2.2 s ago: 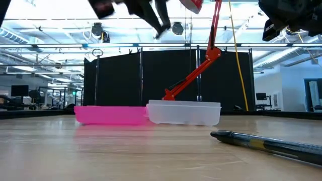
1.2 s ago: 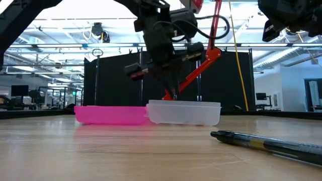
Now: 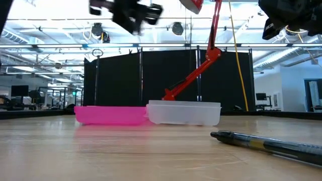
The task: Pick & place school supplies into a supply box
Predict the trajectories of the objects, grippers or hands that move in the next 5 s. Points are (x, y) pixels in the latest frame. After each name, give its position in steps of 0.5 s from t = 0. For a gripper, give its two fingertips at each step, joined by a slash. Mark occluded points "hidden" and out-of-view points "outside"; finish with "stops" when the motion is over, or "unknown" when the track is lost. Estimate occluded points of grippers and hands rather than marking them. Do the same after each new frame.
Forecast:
black pen with yellow band: (278, 146) (278, 146) (278, 146) (278, 146) (278, 146) (278, 146) (278, 146) (278, 146) (278, 146) (288, 142) (301, 137)
robot's left gripper: (142, 37)/(135, 37) (94, 4)/(93, 4) (91, 28)/(91, 28) (82, 26)/(82, 26) (82, 30)/(80, 29) (84, 31)/(82, 30) (83, 32)/(82, 31) (83, 30)/(82, 29) (83, 30)/(82, 29) (83, 37)/(82, 36) (83, 42)/(81, 40)
robot's right gripper: (260, 6)/(260, 6) (260, 3)/(260, 3) (260, 3)/(260, 3) (260, 4)/(260, 4) outside outside (260, 57)/(260, 57) (318, 54)/outside outside outside outside

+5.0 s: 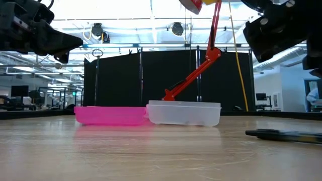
black pen with yellow band: (301, 137) (303, 137) (214, 80) (180, 91) hidden hidden hidden hidden hidden hidden hidden
robot's left gripper: (83, 42)/(81, 40) (83, 42)/(81, 40) (83, 41)/(81, 39) (83, 40)/(81, 38) (83, 38)/(81, 36) (84, 35)/(82, 34) (81, 35)/(81, 35) (75, 28)/(74, 28) (68, 3)/(68, 3) (60, 20)/(60, 20) (63, 39)/(63, 39)
robot's right gripper: outside outside (197, 54)/(199, 55) (172, 92)/(173, 93) (172, 94)/(180, 100) (171, 35)/(175, 42) (223, 4)/(223, 4) (244, 13)/(244, 13) (255, 14)/(255, 14) (256, 34)/(256, 34) (256, 43)/(256, 43)

